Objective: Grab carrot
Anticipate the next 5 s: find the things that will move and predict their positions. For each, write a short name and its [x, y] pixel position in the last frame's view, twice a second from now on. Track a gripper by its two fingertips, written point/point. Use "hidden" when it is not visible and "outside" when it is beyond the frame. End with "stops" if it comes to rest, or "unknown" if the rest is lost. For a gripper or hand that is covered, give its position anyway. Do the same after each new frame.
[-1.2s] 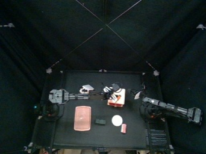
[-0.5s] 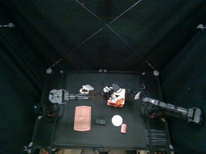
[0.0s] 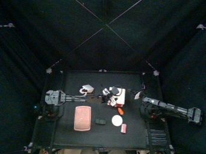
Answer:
robot's left gripper: [115, 96]/[119, 102] [112, 99]/[115, 106] [106, 107]/[108, 115] [102, 112]/[102, 120] [99, 116]/[100, 123] [95, 115]/[94, 122] [94, 107]/[93, 115] [94, 106]/[93, 113] [94, 106]/[93, 113] [94, 106]/[93, 113] [94, 109]/[93, 116]
robot's right gripper: [128, 90]/[129, 90] [128, 90]/[129, 90] [128, 90]/[129, 90] [126, 94]/[127, 93] [125, 99]/[125, 98] [117, 98]/[118, 96] [116, 86]/[117, 85] [120, 82]/[122, 81] [123, 90]/[125, 89] [126, 105]/[128, 104] [123, 117]/[125, 114]

